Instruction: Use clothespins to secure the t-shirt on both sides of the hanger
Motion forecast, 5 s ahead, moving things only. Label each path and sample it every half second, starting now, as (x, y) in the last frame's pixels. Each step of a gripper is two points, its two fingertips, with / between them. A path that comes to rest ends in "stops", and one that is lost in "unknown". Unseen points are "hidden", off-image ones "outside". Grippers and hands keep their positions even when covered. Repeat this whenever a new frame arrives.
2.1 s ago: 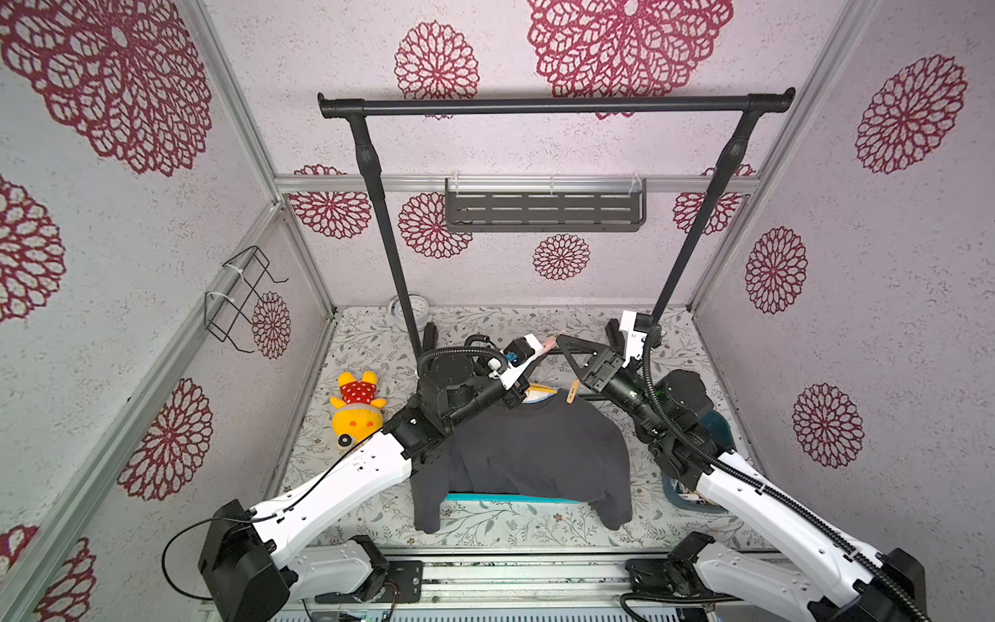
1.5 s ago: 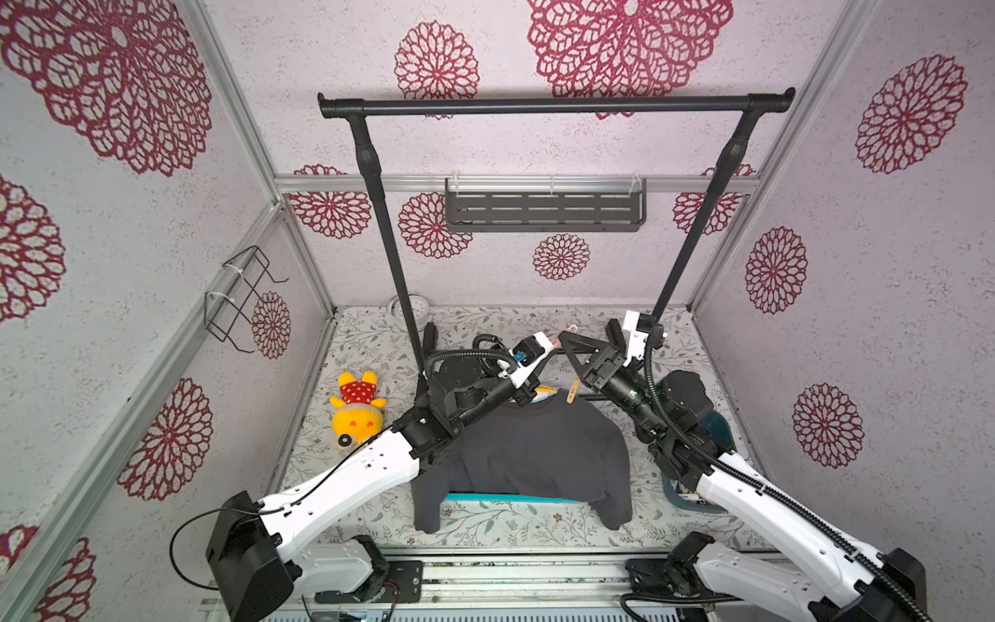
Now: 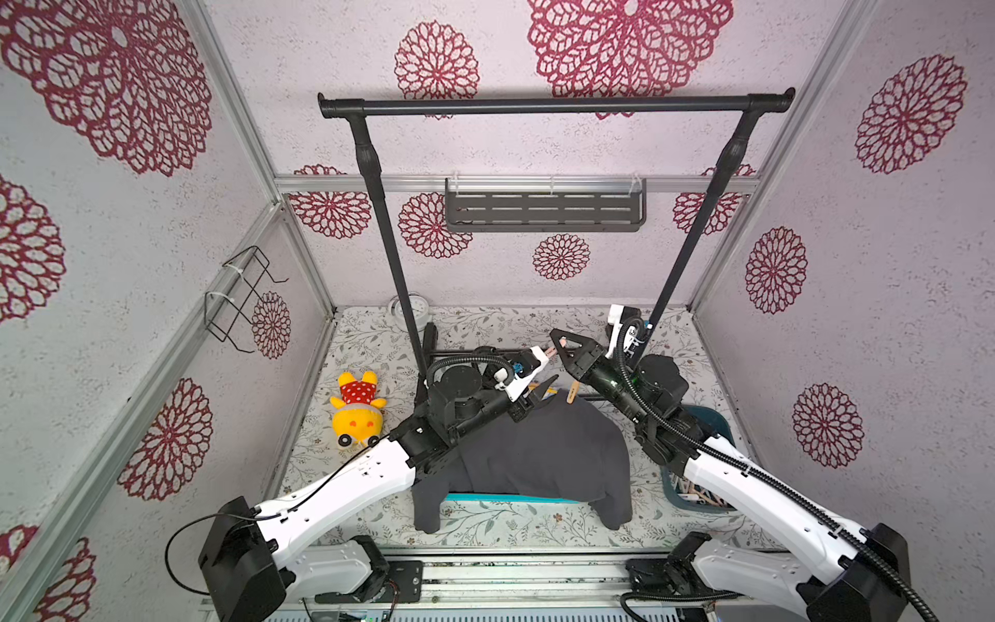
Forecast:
pink clothespin: (549, 355) (555, 355) (559, 358) (556, 363) (554, 369) (552, 367) (549, 367) (544, 366) (523, 369) (496, 374) (485, 379)
yellow hanger: (512, 384) (512, 384) (512, 384) (512, 384) (512, 384) (512, 384) (510, 381) (512, 375) (522, 368) stops
robot's left gripper: (539, 355)/(556, 377) (494, 382)/(514, 406) (434, 398)/(451, 410) (432, 403)/(446, 412) (435, 399)/(451, 408) (440, 401)/(451, 408) (447, 402)/(450, 405) (447, 397)/(449, 399) (455, 390)/(457, 392) (460, 388)/(462, 391) (462, 386)/(464, 389)
robot's right gripper: (552, 332)/(556, 334) (561, 333)/(566, 333) (563, 337)/(568, 337) (556, 343)/(561, 342) (546, 351)/(551, 350) (542, 347)/(547, 344) (540, 347)/(545, 344) (540, 343)/(545, 339) (516, 350)/(520, 345) (485, 357)/(488, 352) (470, 357)/(473, 352)

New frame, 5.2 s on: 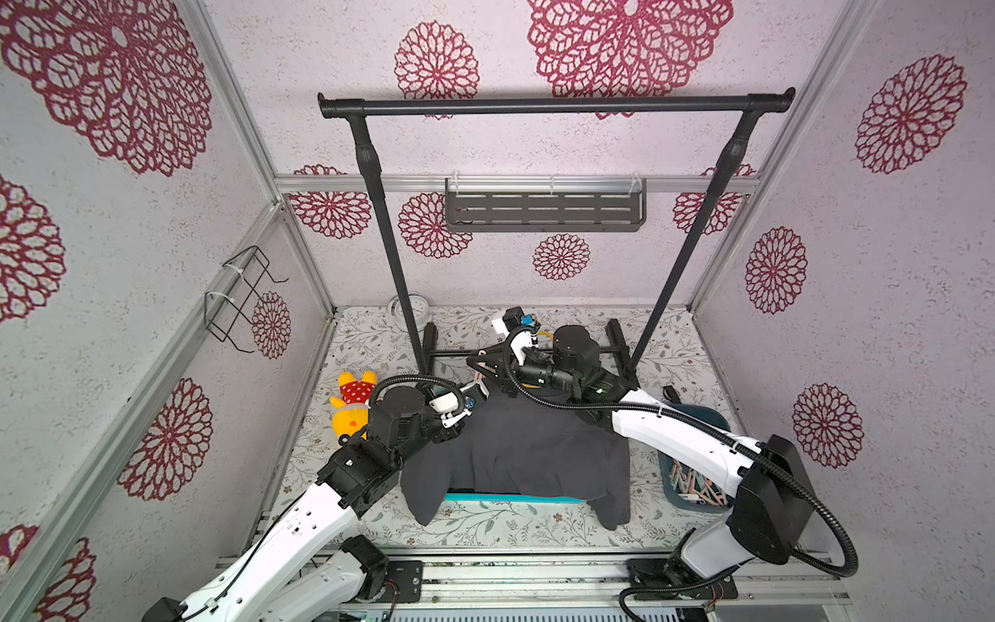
robot's right gripper: (467, 361)/(470, 356) (467, 367)/(470, 361) (467, 373)/(468, 368) (468, 381)/(469, 375) (470, 387)/(471, 381) (473, 391)/(473, 385) (471, 394)/(472, 387) (468, 398)/(469, 391) (467, 399)/(468, 392) (471, 398)/(478, 377) (489, 386)/(503, 357)

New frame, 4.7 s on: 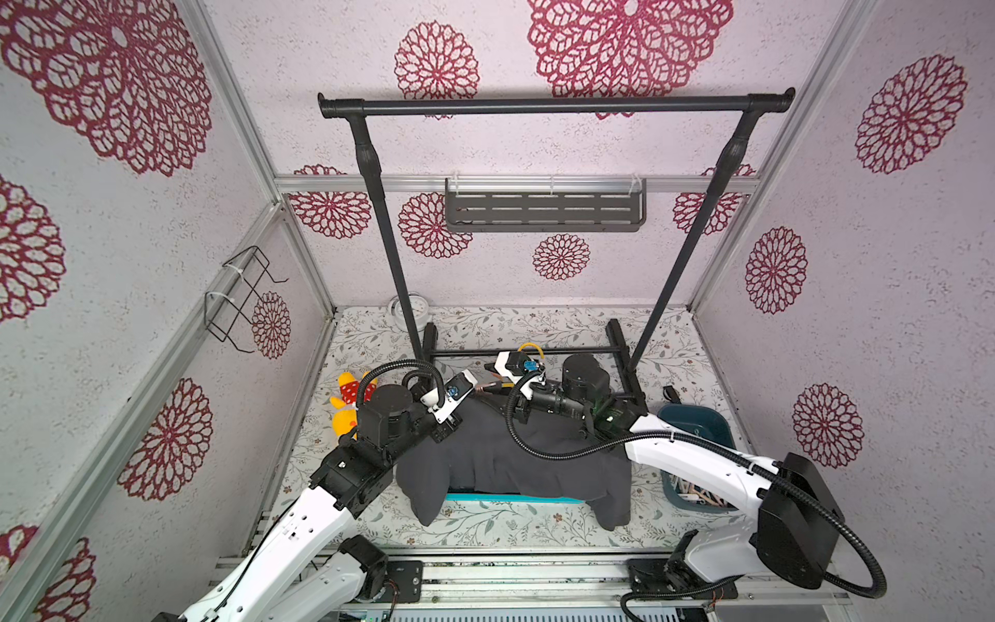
pink clothespin: (479, 390) (480, 391) (481, 392) (482, 390) (484, 383) (493, 386) (499, 398) (496, 404) (491, 393) (478, 372) (464, 351)
dark gray t-shirt: (516, 446) (516, 446) (516, 446) (516, 446) (516, 442) (520, 439) (524, 439) (524, 439) (525, 434) (525, 412) (524, 391)
yellow hanger: (524, 381) (524, 379) (524, 378) (525, 376) (530, 369) (539, 363) (544, 362) (543, 364) (539, 353) (533, 320) (527, 287)
robot's left gripper: (461, 385)/(462, 386) (459, 384)/(460, 385) (459, 384)/(460, 386) (459, 385)/(460, 386) (459, 382)/(460, 383) (429, 359)/(458, 388) (453, 384)/(475, 415) (475, 403)/(483, 416) (471, 396)/(476, 401) (463, 379)/(468, 384) (447, 350)/(452, 356)
robot's right gripper: (474, 395)/(484, 368) (515, 385)/(527, 364) (542, 402)/(550, 389) (544, 388)/(550, 378) (543, 379)/(544, 377) (560, 362)/(561, 359) (564, 357)/(566, 354) (559, 355)/(560, 352) (558, 357)/(570, 336) (572, 367)/(605, 327) (591, 389)/(627, 360)

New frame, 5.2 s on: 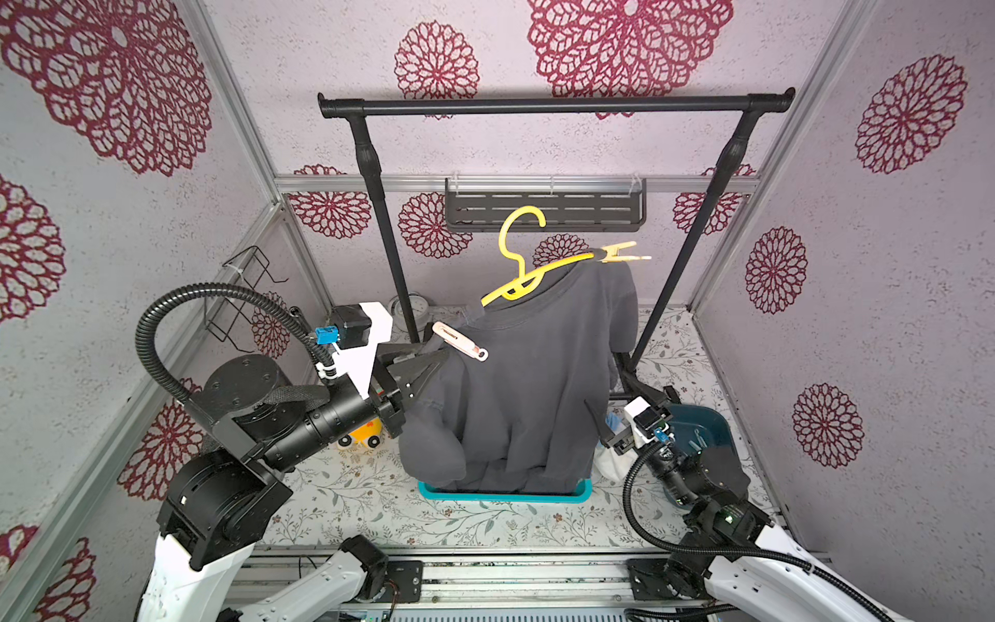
pink clothespin: (459, 342) (434, 327) (448, 289) (439, 294) (434, 296) (461, 275) (441, 248) (421, 223) (398, 201) (388, 193) (384, 202)
dark gray t-shirt: (524, 383) (521, 364) (518, 345) (503, 342) (495, 334) (499, 317) (471, 294) (454, 277) (437, 261) (428, 253) (422, 264)
yellow hanger: (524, 274) (515, 241) (522, 207) (502, 210) (491, 216) (502, 212) (472, 186) (445, 160) (417, 146) (404, 138) (398, 150)
peach clothespin: (623, 252) (642, 216) (644, 188) (617, 179) (592, 182) (574, 193) (534, 164) (505, 139) (470, 124) (451, 122) (446, 129)
robot's left gripper: (440, 344)/(446, 350) (419, 325)/(425, 333) (427, 295)/(434, 302) (425, 297)/(432, 303) (415, 305)/(422, 310) (445, 288)/(452, 292) (418, 266)/(426, 269) (399, 241)/(407, 243) (379, 223)/(386, 224) (370, 216)/(378, 216) (365, 228)/(373, 228)
robot's right gripper: (582, 401)/(617, 374) (569, 437)/(601, 403) (529, 466)/(546, 426) (489, 443)/(492, 435) (489, 390)/(491, 387) (508, 323)/(510, 322) (501, 297)/(503, 295) (482, 283)/(484, 282) (469, 278)/(471, 277) (460, 275)/(462, 274) (446, 303)/(461, 292)

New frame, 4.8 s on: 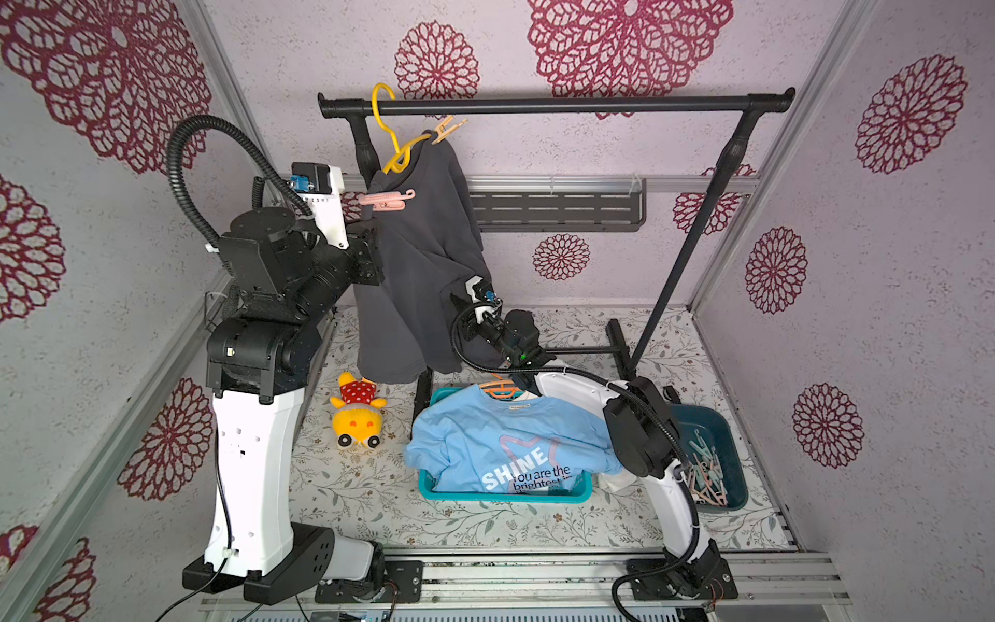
dark gray t-shirt: (423, 261) (420, 267) (417, 274) (413, 274) (416, 274) (414, 277) stops
peach clothespin: (448, 128) (442, 132) (437, 137) (436, 132) (435, 131) (433, 136) (427, 149) (423, 157) (428, 148) (433, 139) (435, 137)
robot's left gripper: (368, 223)/(376, 223) (363, 230)/(371, 231) (362, 236)/(370, 236) (343, 233)/(388, 236) (337, 278)/(395, 282) (368, 350)/(406, 347) (378, 332)/(380, 332) (369, 334)/(370, 334) (384, 360)/(386, 360) (353, 363)/(399, 357) (366, 366)/(403, 371)
robot's right gripper: (453, 293)/(458, 289) (446, 313)/(468, 296) (459, 310)/(482, 294) (459, 341)/(485, 319) (464, 342)/(489, 316) (485, 346)/(513, 321) (538, 351)/(576, 336) (559, 352)/(601, 344) (555, 363)/(595, 354) (564, 342)/(605, 343) (633, 350)/(673, 366)

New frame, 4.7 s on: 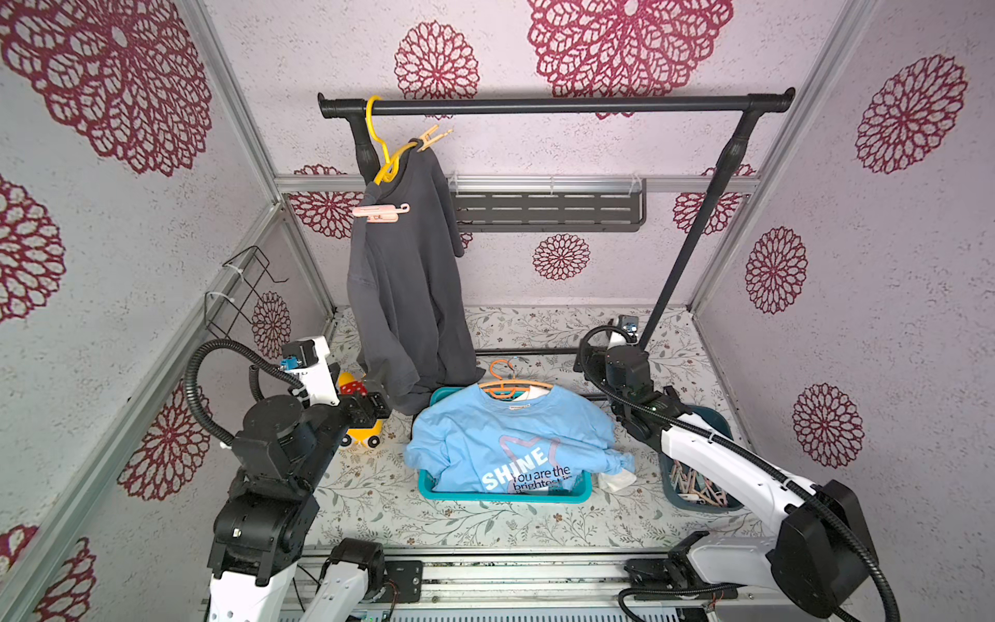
dark teal bin of clothespins: (701, 457) (701, 457) (701, 457) (700, 452) (698, 444) (695, 431) stops
robot's left gripper: (341, 365)/(388, 362) (408, 363)/(436, 371) (472, 380)/(500, 392) (474, 389)/(502, 399) (474, 377)/(504, 388) (467, 374)/(498, 384) (463, 379)/(494, 387) stops
robot's right gripper: (584, 341)/(625, 347) (670, 370)/(704, 391) (698, 434)/(709, 447) (688, 422)/(694, 430) (681, 401)/(685, 409) (682, 392)/(692, 405) (674, 424)/(690, 443) (671, 440)/(682, 452) (674, 438)/(681, 445) (680, 431)/(686, 438) (686, 429)/(693, 435)

